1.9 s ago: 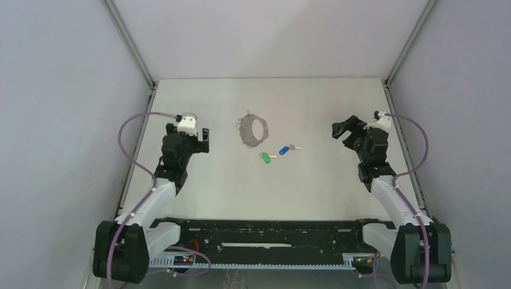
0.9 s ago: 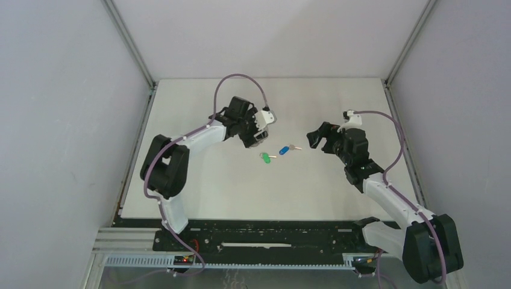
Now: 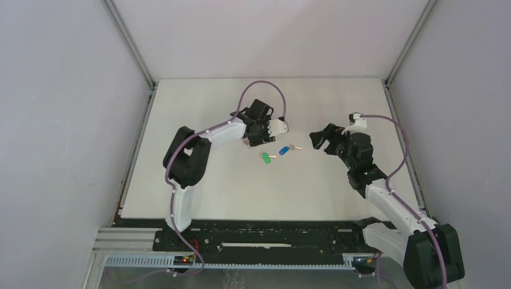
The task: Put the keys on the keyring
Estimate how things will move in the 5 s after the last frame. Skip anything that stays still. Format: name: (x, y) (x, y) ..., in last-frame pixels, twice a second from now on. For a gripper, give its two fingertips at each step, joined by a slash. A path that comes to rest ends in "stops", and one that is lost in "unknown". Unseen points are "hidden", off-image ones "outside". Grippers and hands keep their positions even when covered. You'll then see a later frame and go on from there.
metal keyring plate with small rings: (253, 130) (253, 130) (254, 128) (260, 139) (252, 167) (248, 176) stops
robot's left gripper: (257, 130)/(259, 142) (259, 136)/(260, 144) (261, 137)/(261, 137) (257, 113)/(257, 113) (239, 148)/(239, 148) (225, 138)/(234, 150) (212, 125)/(230, 142) (206, 125)/(226, 141) (197, 127)/(218, 140) (193, 131)/(214, 144) (192, 135)/(213, 147)
robot's right gripper: (311, 134)/(328, 137) (313, 133)/(328, 136) (312, 134)/(324, 135) (289, 137)/(299, 130) (274, 143)/(281, 128) (259, 156)/(276, 142) (257, 159)/(276, 150) (255, 164)/(276, 158) (245, 165)/(264, 160) (228, 169)/(243, 161) (229, 166)/(240, 158)

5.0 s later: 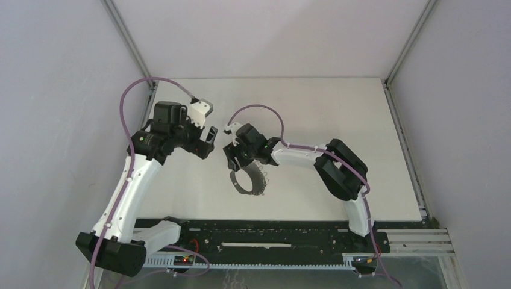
metal keyring plate with small rings: (248, 176) (248, 176) (248, 176) (247, 177) (241, 177) (217, 174) (215, 180) (225, 190) (230, 200) (227, 198) (226, 196)
robot's left gripper: (192, 135)/(213, 147) (192, 136)/(212, 149) (192, 137)/(212, 150) (191, 138)/(212, 151) (192, 141)/(211, 155) (199, 153)/(210, 175) (208, 168)/(213, 188) (213, 169)/(216, 190) (217, 178)/(218, 189) (220, 180)/(221, 186) (221, 183)/(221, 184)
robot's right gripper: (229, 167)/(240, 158) (227, 165)/(236, 157) (231, 165)/(237, 159) (234, 164)/(235, 163) (231, 164)/(231, 164) (221, 160)/(221, 160) (221, 174)/(221, 174) (225, 179)/(225, 179) (223, 181)/(223, 181) stops

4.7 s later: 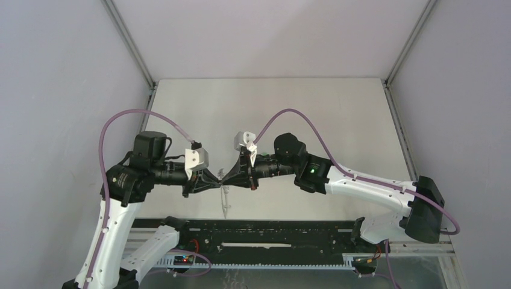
metal keyring plate with small rings: (224, 194) (227, 197) (228, 197) (227, 196) (226, 195) (225, 195) (230, 193) (231, 191) (234, 191) (238, 191) (242, 191)
robot's left gripper: (221, 182)/(221, 184) (220, 183)/(220, 186) (221, 184)/(222, 188) (222, 181)/(222, 183) (221, 185)/(221, 185) (225, 181)/(225, 181) (229, 179)/(229, 179) (230, 175)/(230, 175) (233, 177)/(233, 177) (234, 176)/(234, 177) (231, 169)/(231, 179)
robot's right gripper: (221, 182)/(221, 182) (222, 184)/(222, 184) (222, 185)/(222, 185) (222, 182)/(222, 182) (228, 187)/(227, 175) (236, 188)/(235, 174) (232, 188)/(233, 177) (232, 185)/(233, 177) (233, 182)/(234, 173) (233, 177)/(233, 177) (241, 179)/(241, 179)

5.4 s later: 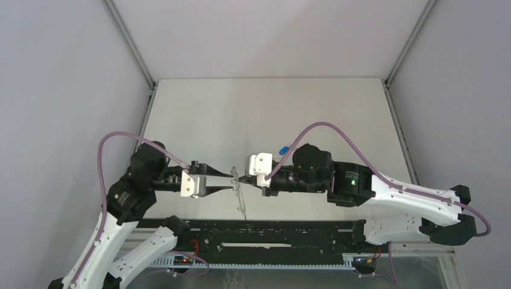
metal keyring plate with small rings: (239, 192) (236, 195) (236, 192) (235, 193) (237, 193) (240, 193) (244, 191) (250, 185) (238, 191) (246, 188) (243, 190)
robot's left gripper: (234, 177)/(233, 186) (234, 176)/(234, 183) (234, 178)/(234, 181) (233, 179)/(233, 179) (235, 179)/(235, 179) (235, 179)/(235, 179) (234, 179)/(234, 180) (233, 175)/(233, 185) (238, 168)/(238, 178) stops
robot's right gripper: (239, 180)/(239, 180) (237, 181)/(237, 181) (235, 177)/(235, 177) (236, 179)/(237, 170) (234, 174)/(233, 160) (234, 185)/(233, 177) (233, 177)/(233, 177) (244, 169)/(244, 169) (239, 169)/(239, 169) (234, 170)/(234, 170) (234, 176)/(235, 170)

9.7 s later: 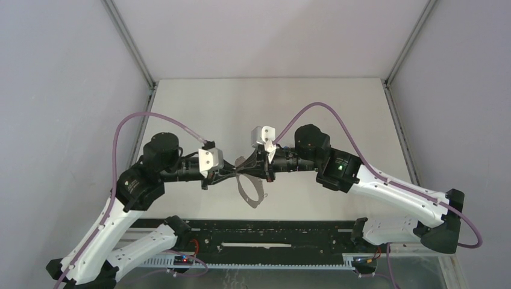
metal keyring plate with small rings: (250, 183) (245, 184) (243, 181) (239, 170) (237, 170) stops
key with blue tag: hidden hidden hidden (289, 149) (289, 149) (289, 149) (288, 149) (287, 148) (287, 149) (282, 152) (277, 163)
robot's left gripper: (239, 170)/(240, 173) (237, 171)/(237, 171) (238, 169)/(238, 169) (235, 160)/(235, 160) (232, 160)/(232, 160) (231, 161)/(231, 161) stops
robot's right gripper: (235, 171)/(235, 171) (234, 169)/(234, 169) (237, 173)/(238, 162) (263, 135)/(281, 123) (278, 145)/(294, 147) (282, 143)/(293, 147) (285, 141)/(293, 144) (287, 142)/(290, 143) (286, 143)/(286, 143) (279, 144)/(279, 144) (275, 160)/(275, 160)

